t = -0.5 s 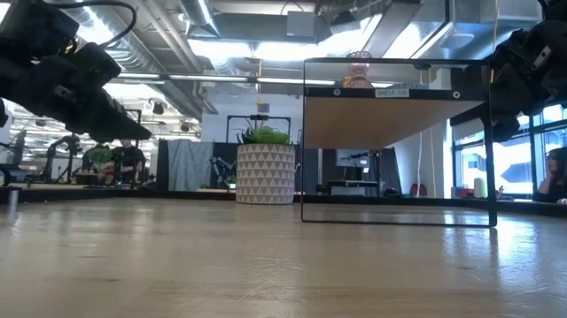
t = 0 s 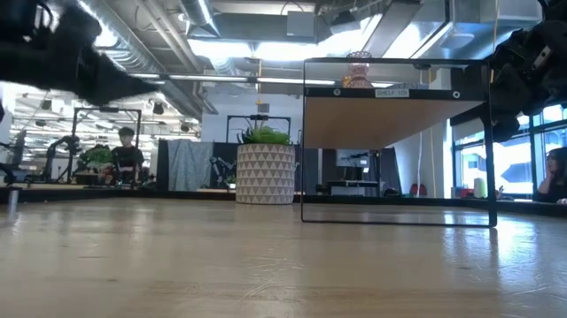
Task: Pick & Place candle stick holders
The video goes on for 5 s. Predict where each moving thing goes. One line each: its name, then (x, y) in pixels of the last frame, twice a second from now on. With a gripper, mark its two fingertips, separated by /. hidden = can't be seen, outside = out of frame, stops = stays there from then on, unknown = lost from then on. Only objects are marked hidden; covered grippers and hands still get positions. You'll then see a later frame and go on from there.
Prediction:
robot's left gripper: (156, 91)/(156, 91) (141, 61)/(141, 60) (117, 51)/(116, 50) (106, 63)/(105, 63) stops

